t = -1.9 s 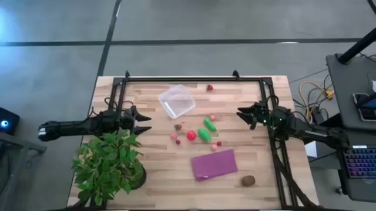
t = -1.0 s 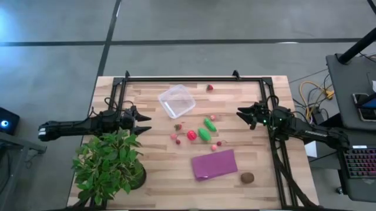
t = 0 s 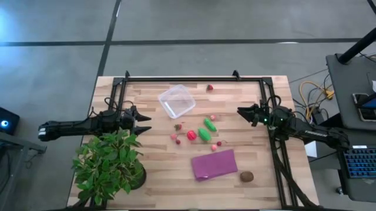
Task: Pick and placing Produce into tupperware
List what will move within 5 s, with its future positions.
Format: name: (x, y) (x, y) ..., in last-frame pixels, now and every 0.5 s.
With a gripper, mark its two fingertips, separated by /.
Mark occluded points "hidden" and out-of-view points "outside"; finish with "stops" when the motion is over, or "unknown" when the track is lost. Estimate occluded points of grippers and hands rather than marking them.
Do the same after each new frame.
robot's right gripper: (237, 110)/(238, 108) (239, 108)/(238, 108) (286, 94)/(277, 88) (284, 89)/(276, 84) (259, 87)/(254, 86) (226, 103)/(229, 97) (250, 136)/(253, 129) (258, 165)/(258, 155) (254, 180)/(253, 170) (250, 183)/(247, 170) (249, 184)/(247, 171)

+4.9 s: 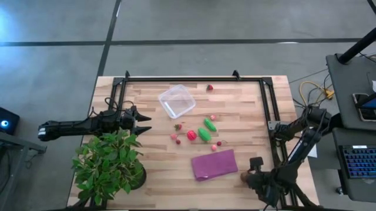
brown kiwi: (247, 177) (247, 176) (247, 176) (228, 153) (206, 125) (180, 101) (172, 98) (168, 101) stops
robot's right gripper: (250, 184)/(247, 172) (246, 181)/(245, 170) (245, 181)/(245, 171) (235, 170)/(236, 159) (201, 128)/(204, 119) (173, 101)/(177, 94) (174, 99)/(179, 90) (201, 77)/(208, 68) (212, 84)/(217, 76) (206, 84)/(215, 80) (207, 90)/(215, 84)

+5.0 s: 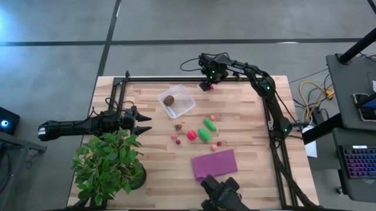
red strawberry: (210, 88) (210, 88) (210, 88) (210, 87) (207, 88) (204, 89) hidden (182, 110) stops
robot's right gripper: (207, 90)/(215, 84) (208, 90)/(214, 85) (208, 89)/(212, 85) (208, 89)/(211, 86) (210, 91)/(213, 88) (192, 90)/(195, 87) (179, 104)/(182, 100) (175, 103)/(179, 96) (187, 96)/(189, 88) (204, 106)/(206, 99) (209, 116)/(211, 109)

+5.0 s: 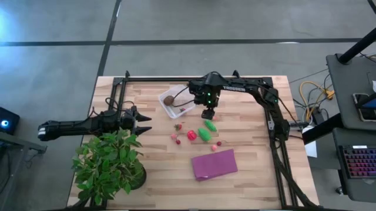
pink cherry: (213, 117) (213, 117) (213, 117) (213, 117) (213, 117) hidden hidden hidden hidden hidden (180, 102)
robot's right gripper: (209, 116)/(211, 109) (216, 114)/(218, 106) (215, 117)/(216, 109) (214, 122)/(214, 114) (212, 122)/(213, 115) (211, 120)/(212, 116) (203, 112)/(203, 109) (181, 105)/(182, 101) (177, 101)/(179, 95) (174, 101)/(177, 93) (191, 108)/(192, 100)

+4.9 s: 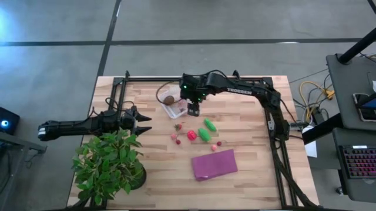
dark red cherry: (219, 144) (219, 144) (219, 144) (219, 144) hidden hidden hidden hidden (192, 114) hidden hidden
robot's right gripper: (189, 107)/(190, 99) (206, 116)/(207, 108) (218, 131)/(221, 124) (221, 143)/(220, 135) (220, 147)/(219, 139) (218, 149)/(217, 141) (218, 146)/(217, 141) (217, 144)/(217, 140) (189, 113)/(190, 110) (180, 105)/(182, 102) (176, 103)/(178, 100)

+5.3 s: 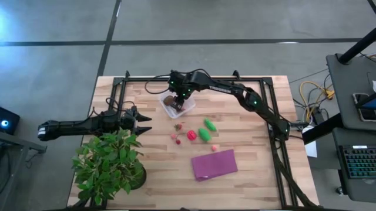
green pea pod: (210, 125) (210, 125) (210, 125) (210, 125) (210, 125) (210, 125) (210, 125) (204, 124) (182, 120) (185, 124) (184, 124)
leafy red strawberry: (178, 127) (178, 127) (178, 127) (178, 127) (178, 127) (178, 127) (178, 127) (178, 127) (170, 134) (143, 154) (140, 156)
pink cherry: (173, 137) (173, 137) (173, 137) (173, 137) (173, 137) (173, 137) (173, 137) (173, 137) (172, 143) (170, 164) (169, 165)
robot's right gripper: (176, 102)/(178, 98) (188, 107)/(190, 98) (208, 120)/(210, 113) (211, 124)/(216, 119) (207, 127)/(212, 122) (207, 127)/(212, 123) (207, 129)/(212, 125) (201, 127)/(204, 124) (182, 100)/(185, 96) (184, 112)/(187, 107) (182, 120)/(190, 114)

